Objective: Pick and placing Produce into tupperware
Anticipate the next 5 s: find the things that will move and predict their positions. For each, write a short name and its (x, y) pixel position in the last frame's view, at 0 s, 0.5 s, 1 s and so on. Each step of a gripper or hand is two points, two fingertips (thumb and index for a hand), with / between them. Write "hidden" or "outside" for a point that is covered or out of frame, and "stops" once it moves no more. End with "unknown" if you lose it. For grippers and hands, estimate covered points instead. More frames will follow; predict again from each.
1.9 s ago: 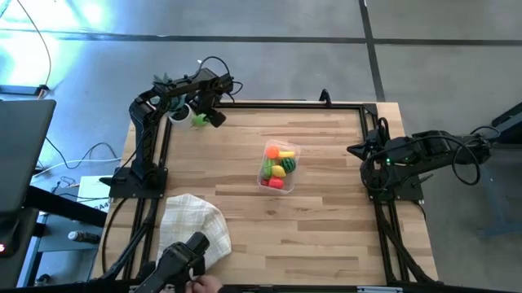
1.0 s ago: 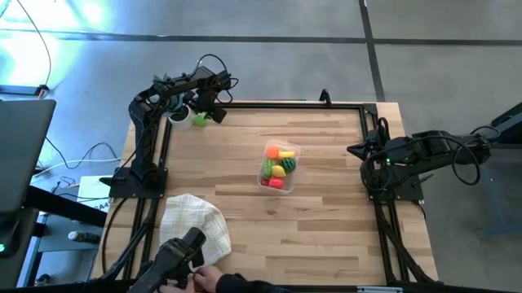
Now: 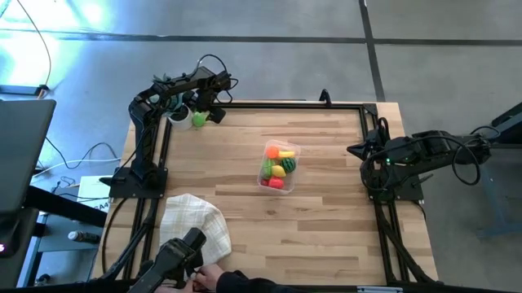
green toy pear: (199, 120) (199, 120) (200, 120) (200, 121) (201, 122) (201, 122) (201, 122) (201, 122) (202, 122) (211, 113) (234, 117)
hand on the left: (191, 279)/(172, 282) (192, 279)/(173, 282) (193, 279)/(174, 282) (193, 281)/(175, 282) (193, 282)/(175, 282) (193, 281)/(175, 282) (193, 281)/(175, 282) (193, 282)/(175, 282) (193, 282)/(175, 282) (202, 281)/(184, 282) outside
hand on the right: (194, 277)/(194, 269) (194, 279)/(195, 271) (195, 279)/(196, 272) (196, 280)/(197, 273) (197, 281)/(198, 274) (197, 281)/(198, 274) (197, 281)/(197, 274) (196, 282)/(197, 275) (197, 284)/(199, 277) (206, 284)/(207, 277) (203, 289)/(206, 283)
robot's left gripper: (194, 113)/(206, 120) (195, 116)/(206, 124) (195, 116)/(206, 124) (197, 118)/(208, 126) (197, 119)/(207, 127) (198, 120)/(208, 127) (199, 120)/(207, 126) (198, 120)/(206, 126) (199, 121)/(207, 127) (209, 111)/(216, 118) (236, 111)/(239, 120)

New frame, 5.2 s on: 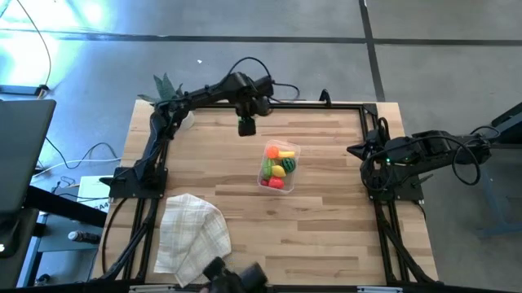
green toy pear: (243, 118) (276, 152) (276, 154) stops
robot's left gripper: (248, 116)/(248, 126) (277, 145)/(272, 156) (286, 151)/(282, 162) (285, 152)/(282, 162) (285, 152)/(282, 163) (283, 154)/(280, 164) (282, 148)/(279, 159) (281, 152)/(278, 162) (281, 152)/(278, 164) (282, 150)/(278, 163) (275, 145)/(270, 159)

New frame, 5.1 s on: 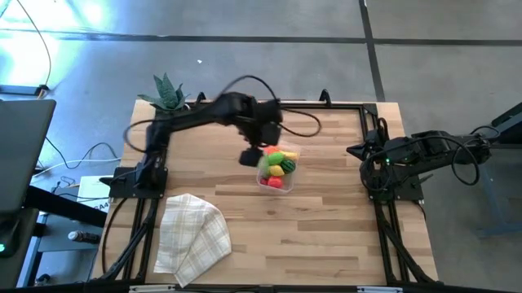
robot's left gripper: (268, 141)/(264, 156) (255, 133)/(250, 149) (261, 140)/(255, 156) (252, 133)/(245, 150) (220, 115)/(218, 134) (185, 120)/(190, 136) (166, 121)/(172, 136) (158, 122)/(162, 134) (176, 134)/(177, 144) (190, 143)/(191, 150) (195, 146)/(195, 153)
robot's right gripper: (346, 150)/(346, 150) (347, 150)/(347, 150) (346, 150)/(346, 150) (346, 150)/(346, 150) (347, 150)/(347, 150) (347, 150)/(347, 150) (345, 149)/(345, 149) (343, 148)/(343, 148) (341, 141)/(341, 141) (355, 134)/(355, 134) (381, 131)/(381, 131)

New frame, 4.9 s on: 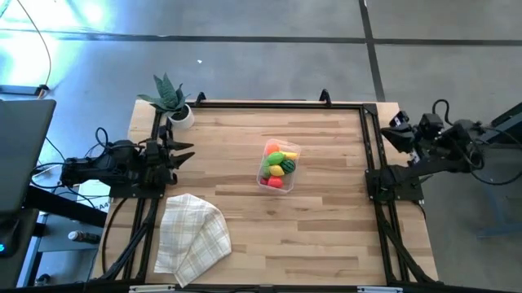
robot's left gripper: (195, 146)/(195, 153) (194, 145)/(195, 152) (194, 145)/(195, 152) (203, 152)/(203, 158) (205, 157)/(206, 164) stops
robot's right gripper: (382, 130)/(382, 130) (370, 137)/(370, 137) (351, 151)/(351, 151) (339, 160)/(339, 160) (329, 168)/(329, 168) stops

